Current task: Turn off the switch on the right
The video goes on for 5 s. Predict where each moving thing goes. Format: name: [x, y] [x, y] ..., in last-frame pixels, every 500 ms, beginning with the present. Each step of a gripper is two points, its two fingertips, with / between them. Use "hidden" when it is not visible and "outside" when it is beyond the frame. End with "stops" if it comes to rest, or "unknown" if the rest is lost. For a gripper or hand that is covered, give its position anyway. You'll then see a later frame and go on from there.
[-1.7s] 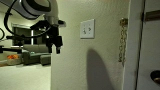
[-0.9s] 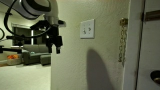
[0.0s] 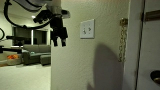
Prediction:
gripper: [64, 46]/[57, 46] [68, 39]/[61, 40] [74, 34]/[66, 35] [79, 34]/[73, 35] [81, 31]/[79, 31] [80, 29]/[79, 30] [81, 30]/[77, 30] [82, 34]/[78, 35] [81, 33]/[81, 33] [84, 34]/[81, 35] [88, 33]/[81, 35]

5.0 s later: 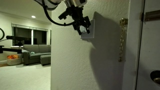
gripper: [88, 33]/[81, 35] [89, 33]/[81, 35] [87, 34]/[81, 35] [86, 34]/[80, 35] [83, 32]/[75, 33] [81, 28]/[73, 29] [84, 25]/[78, 26] [86, 27]/[84, 27] [88, 28]/[87, 28] stops

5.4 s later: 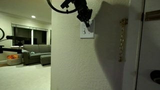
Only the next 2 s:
gripper: [89, 27]/[88, 27] [89, 27]/[89, 28] [88, 31]/[88, 31] [87, 32]/[86, 33] [82, 31]/[77, 32]

